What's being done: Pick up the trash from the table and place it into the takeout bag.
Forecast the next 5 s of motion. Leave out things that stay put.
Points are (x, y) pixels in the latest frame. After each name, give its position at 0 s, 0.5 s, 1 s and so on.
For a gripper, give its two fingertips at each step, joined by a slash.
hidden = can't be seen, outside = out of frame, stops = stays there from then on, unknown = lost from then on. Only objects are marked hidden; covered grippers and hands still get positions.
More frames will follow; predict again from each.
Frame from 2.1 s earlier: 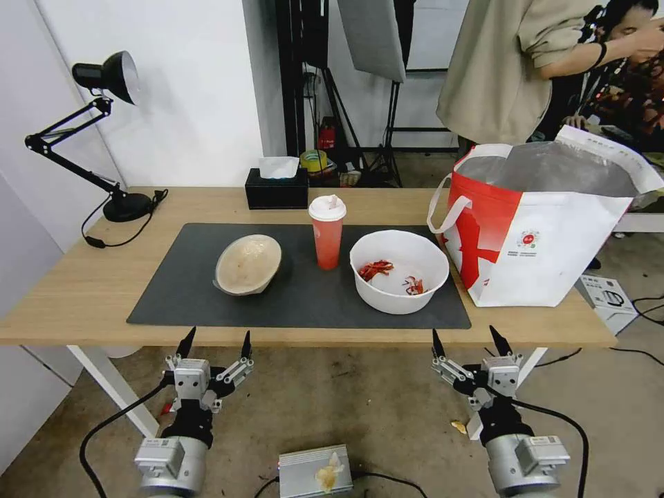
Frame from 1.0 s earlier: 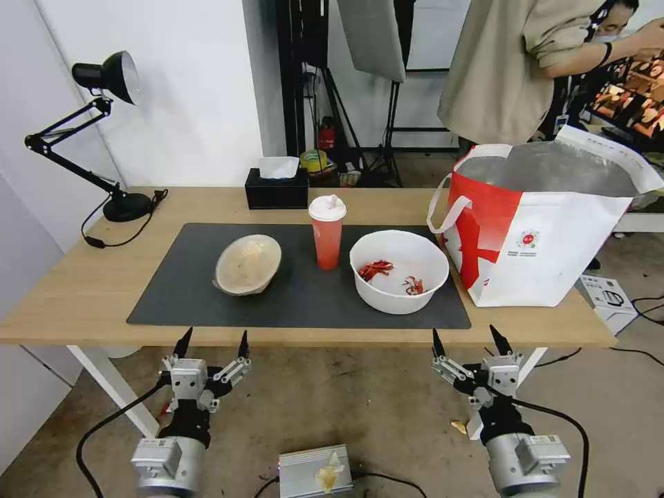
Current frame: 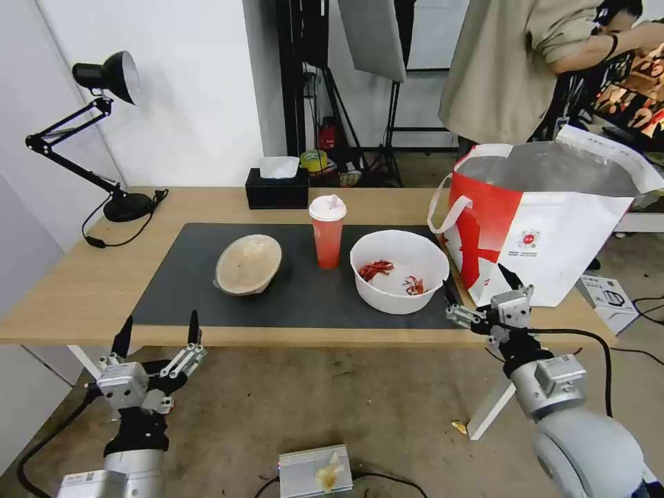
robot's left gripper: (134, 321)/(200, 314) (159, 322)/(222, 318) (168, 333)/(228, 329) (178, 337)/(237, 336) (187, 336)/(244, 338) (184, 337)/(240, 338) (183, 340)/(239, 340) stops
robot's right gripper: (498, 264)/(443, 280) (451, 242)/(404, 273) (412, 229)/(374, 261) (400, 247)/(367, 276) (400, 271)/(371, 301) (395, 277)/(368, 305) (391, 272)/(364, 298) (394, 270)/(368, 297) (390, 272)/(365, 299) (380, 282)/(368, 295) (371, 286)/(371, 287)

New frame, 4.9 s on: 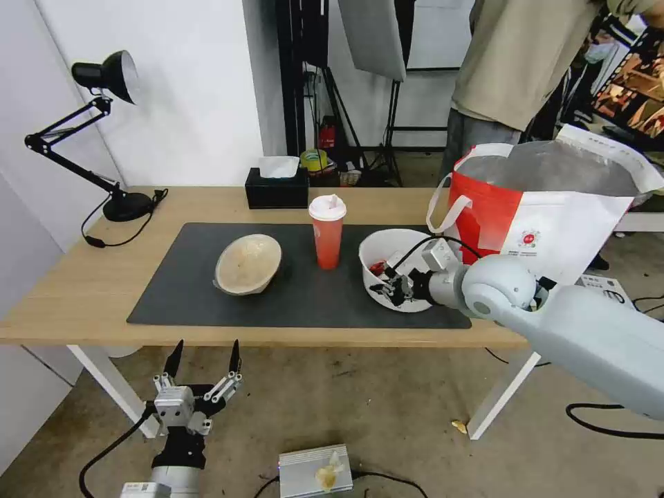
white plastic bowl with red scraps: (406, 270) (406, 271) (410, 271) (420, 246) (448, 191) (505, 124) (572, 85) (598, 91) (578, 119) (564, 136) (562, 140)
robot's left gripper: (181, 345)/(238, 343) (184, 345)/(240, 344) (183, 347)/(239, 347) (181, 347)/(238, 348) (182, 347)/(238, 349) (180, 345)/(236, 348) (187, 343)/(242, 348) (190, 343)/(244, 349) (190, 347)/(243, 352) (191, 352)/(244, 357) (192, 355)/(245, 360)
robot's right gripper: (373, 287)/(372, 288) (369, 284)/(369, 284) (376, 291)/(376, 291) (381, 277)/(381, 277) (403, 217)/(403, 217) (460, 145)/(460, 145) (519, 110)/(518, 110) (538, 116)/(538, 117) (519, 140)/(519, 140) (509, 150)/(509, 150) (509, 153)/(509, 153)

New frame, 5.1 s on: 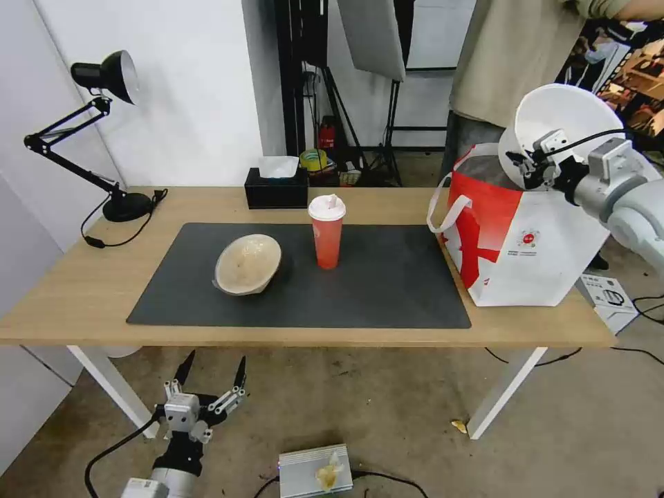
robot's left gripper: (192, 355)/(245, 360) (194, 356)/(247, 362) (193, 355)/(246, 361) (186, 353)/(240, 357) (177, 349)/(234, 354) (172, 346)/(229, 350) (160, 342)/(219, 344) (148, 342)/(209, 342) (144, 341)/(206, 340) (136, 337)/(200, 337) (136, 334)/(201, 334)
robot's right gripper: (510, 153)/(508, 153) (522, 145)/(496, 162) (535, 139)/(490, 169) (531, 129)/(483, 160) (511, 117)/(462, 146) (471, 121)/(422, 143) (451, 130)/(403, 149) (470, 136)/(416, 159) (474, 176)/(420, 199) (453, 230)/(402, 253) (472, 255)/(418, 273)

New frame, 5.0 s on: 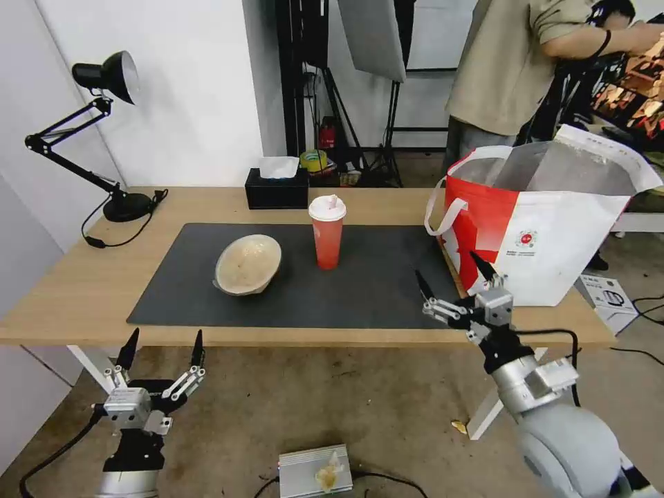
robot's left gripper: (136, 334)/(201, 334) (151, 329)/(216, 334) (156, 327)/(221, 334) (156, 324)/(221, 332) (154, 325)/(219, 333) (160, 326)/(225, 335) (166, 331)/(230, 339) (164, 334)/(229, 341) (163, 337)/(227, 343) (163, 340)/(226, 345) (168, 341)/(230, 347)
robot's right gripper: (472, 255)/(418, 273) (495, 283)/(439, 298) (498, 292)/(441, 307) (497, 296)/(440, 313) (489, 290)/(433, 309) (456, 268)/(407, 291) (428, 251)/(386, 277) (395, 237)/(357, 261) (374, 236)/(339, 259) (363, 241)/(330, 262) (362, 244)/(329, 262)

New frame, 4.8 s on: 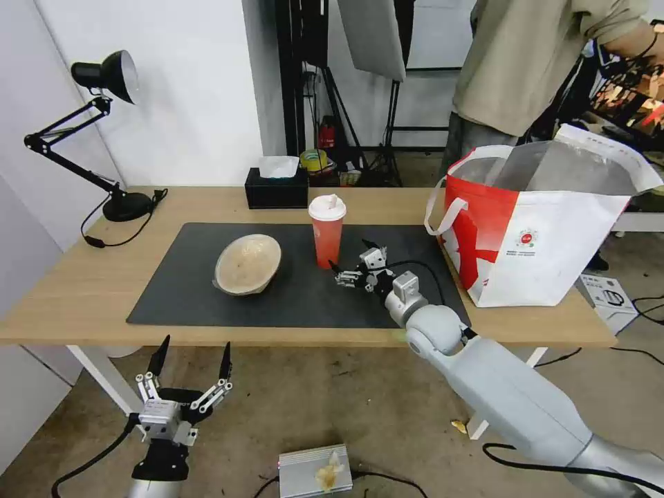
red cup with white lid: (327, 231) (327, 231) (327, 231) (327, 231) (327, 230) (328, 227) (330, 223) (330, 225) (332, 221) (339, 195) (357, 149)
robot's left gripper: (167, 341)/(230, 346) (171, 342)/(231, 348) (174, 344)/(233, 350) (175, 345)/(233, 351) (179, 349)/(236, 355) (184, 349)/(240, 355) (183, 349)/(239, 355) (183, 349)/(238, 355) (183, 348)/(238, 354) (184, 344)/(240, 352) (190, 339)/(246, 349)
robot's right gripper: (363, 242)/(330, 261) (364, 243)/(330, 261) (359, 244)/(326, 261) (353, 241)/(321, 259) (349, 239)/(317, 257) (347, 234)/(316, 250) (341, 231)/(312, 246) (330, 235)/(322, 239) (330, 231)/(328, 232) (336, 206)/(334, 207) (351, 164)/(350, 165)

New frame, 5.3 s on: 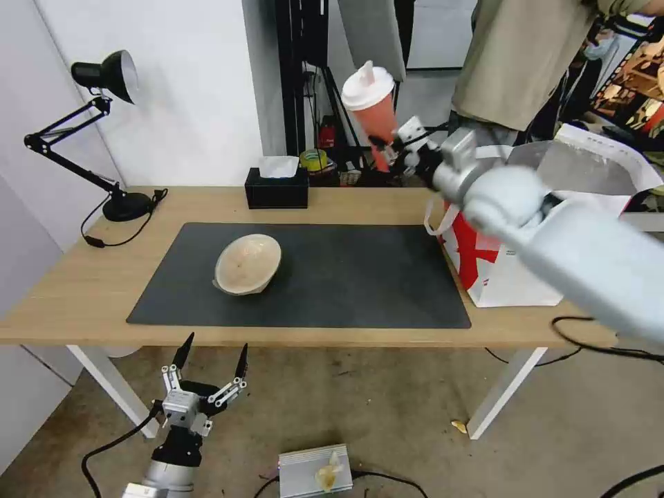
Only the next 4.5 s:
red cup with white lid: (373, 113) (436, 68) (498, 85) (532, 117) (561, 131) (554, 143) (548, 155) (543, 165) hidden hidden
robot's left gripper: (191, 337)/(247, 348) (204, 336)/(258, 347) (207, 333)/(262, 347) (209, 333)/(263, 348) (213, 333)/(268, 348) (207, 335)/(263, 350) stops
robot's right gripper: (373, 136)/(371, 138) (436, 97)/(434, 98) (505, 108)/(504, 109) (546, 137)/(544, 139) (584, 147)/(583, 149) (589, 153)/(588, 155) (583, 156)/(582, 158) (583, 150)/(566, 175) (586, 142)/(557, 185) (583, 137)/(552, 180)

